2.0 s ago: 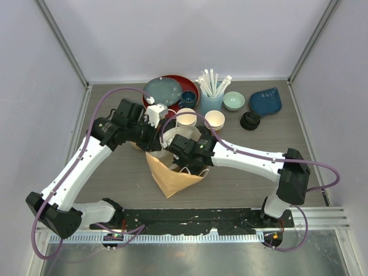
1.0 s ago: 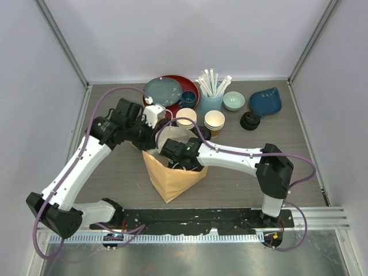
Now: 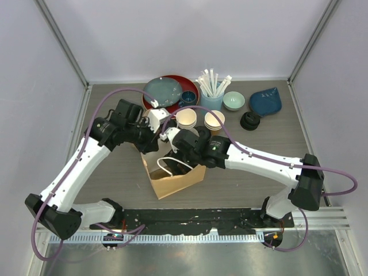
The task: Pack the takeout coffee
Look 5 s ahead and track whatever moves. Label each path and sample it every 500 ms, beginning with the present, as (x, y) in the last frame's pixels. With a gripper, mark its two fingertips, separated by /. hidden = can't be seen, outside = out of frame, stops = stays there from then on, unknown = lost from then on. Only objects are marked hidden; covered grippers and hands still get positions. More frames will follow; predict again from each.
brown paper bag: (172, 164) (174, 166) (176, 167) (174, 168) (168, 172) (151, 164) (149, 162) (150, 163) (151, 163) (154, 163) (163, 166)
cardboard cup carrier: (172, 174) (173, 174) (174, 173) (172, 175) (165, 180) (151, 173) (149, 173) (150, 174) (152, 174) (155, 174) (163, 176)
robot's left gripper: (158, 148)/(158, 149) (161, 150)/(161, 150) (160, 153)/(160, 153) (160, 156)/(160, 156) (151, 161)/(151, 161) (135, 155)/(135, 155) (132, 155)/(132, 155) (134, 155)/(134, 155) (135, 155)/(135, 155) (137, 155)/(137, 155) (144, 157)/(144, 157)
robot's right gripper: (175, 173)/(187, 159) (171, 164)/(184, 150) (165, 146)/(180, 131) (178, 128)/(196, 113) (206, 113)/(223, 104) (199, 132)/(207, 125) (195, 138)/(201, 132) (194, 139)/(198, 134) (194, 138)/(195, 136) (195, 139)/(197, 138) (204, 128)/(206, 126)

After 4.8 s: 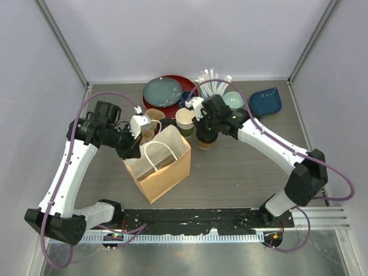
brown paper bag: (158, 164) (170, 170) (176, 172) (176, 171) stops
cardboard cup carrier: (159, 174) (169, 178) (174, 180) (175, 179) (174, 178) (174, 177) (174, 177) (174, 177) hidden hidden hidden
brown cup with black lid: (206, 138) (205, 124) (197, 136) (189, 158) (187, 165) (187, 166) hidden hidden hidden hidden hidden
robot's left gripper: (141, 156)/(141, 156) (153, 161)/(153, 161) (160, 158)/(160, 158) (161, 158)/(161, 158) (160, 157)/(160, 157) (160, 155)/(160, 155) (160, 153)/(160, 153) stops
robot's right gripper: (200, 136)/(202, 135) (208, 117)/(209, 116) (193, 139)/(194, 138) (188, 161)/(188, 160) (185, 168)/(185, 166) (190, 175)/(190, 173) (191, 173)/(191, 171) (189, 173)/(189, 171) (187, 175)/(188, 173) stops

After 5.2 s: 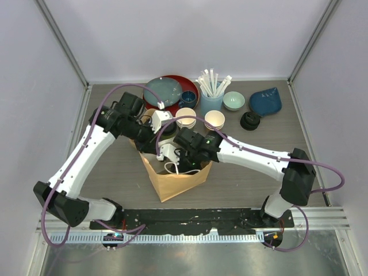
brown paper bag: (175, 168) (174, 167) (173, 168) (172, 169) (170, 170) (169, 170) (153, 164) (139, 159) (132, 158) stops
cardboard cup carrier: hidden (173, 177) (173, 177) (171, 178) (169, 178) (168, 179) (154, 174) (146, 171) hidden hidden hidden
brown cup with black lid: hidden (182, 174) (181, 173) (179, 173) (177, 174) (176, 174) (160, 167) (148, 162) (142, 161) (142, 160) hidden
robot's left gripper: (158, 152)/(158, 152) (158, 153)/(158, 153) (158, 154)/(158, 154) (158, 154)/(158, 154) (158, 155)/(158, 155) (153, 157)/(153, 157) (133, 152)/(133, 152) (121, 149)/(121, 149) (112, 147)/(112, 147) stops
robot's right gripper: (186, 178)/(186, 171) (182, 176)/(184, 161) (176, 163)/(180, 145) (175, 152)/(181, 132) (181, 130)/(194, 113) (191, 110)/(205, 100) (182, 125)/(190, 116) (167, 133)/(173, 123) (161, 131)/(166, 121) (160, 136)/(164, 126) (155, 130)/(161, 120)

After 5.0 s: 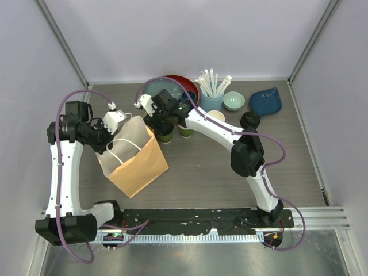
brown paper bag: (132, 157) (133, 158) (133, 158) (133, 158) (136, 157) (148, 154) (171, 161) (171, 164) stops
brown cup with black lid: hidden (144, 160) (143, 160) (144, 160) (145, 159) (156, 156) (177, 162) (178, 167) stops
green cup with black lid: (164, 131) (164, 131) (167, 129) (165, 127) (166, 115) (174, 96) (181, 109) (197, 119) (188, 128) (177, 138) (166, 147)
robot's left gripper: (112, 147)/(112, 147) (112, 146)/(112, 146) (113, 146)/(113, 146) (113, 146)/(113, 146) (115, 145)/(115, 145) (133, 145)/(133, 145) (155, 153)/(155, 153) (155, 150)/(156, 152) (144, 140)/(151, 152) (141, 146)/(142, 148) (143, 150)/(143, 150)
robot's right gripper: (156, 131)/(161, 120) (153, 131)/(157, 124) (155, 129)/(155, 129) (155, 122)/(156, 122) (157, 110)/(157, 110) (170, 90)/(170, 89) (176, 107)/(176, 107) (194, 117)/(194, 117) (188, 125)/(188, 124) (164, 139)/(164, 139) (149, 140)/(149, 140)

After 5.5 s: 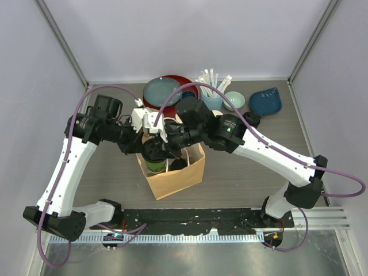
green cup with black lid: (155, 156) (155, 164) (156, 169) (158, 172) stops
robot's right gripper: (151, 157)/(151, 157) (152, 166)/(152, 166) (155, 173)/(155, 173) (156, 178)/(156, 178) (154, 179)/(154, 179) (155, 182)/(154, 174) (152, 176)/(152, 159) (148, 164)/(151, 146) (147, 155)/(152, 137) (154, 140)/(163, 122) (199, 104)/(217, 97)

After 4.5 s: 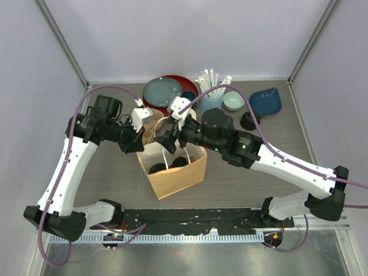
robot's left gripper: (144, 149)/(144, 149) (144, 149)/(144, 149) (144, 149)/(144, 149) (141, 145)/(146, 152) (139, 137)/(146, 147) (130, 121)/(141, 131) (115, 105)/(129, 110) (116, 108)/(130, 112) stops
robot's right gripper: (155, 137)/(166, 120) (203, 103)/(221, 97) (213, 108)/(231, 104) (211, 110)/(228, 105) (210, 110)/(228, 104) (231, 81)/(240, 80) (225, 84)/(229, 84) (219, 85)/(224, 84) (218, 84)/(223, 84) (218, 84)/(222, 83) (219, 83)/(219, 83)

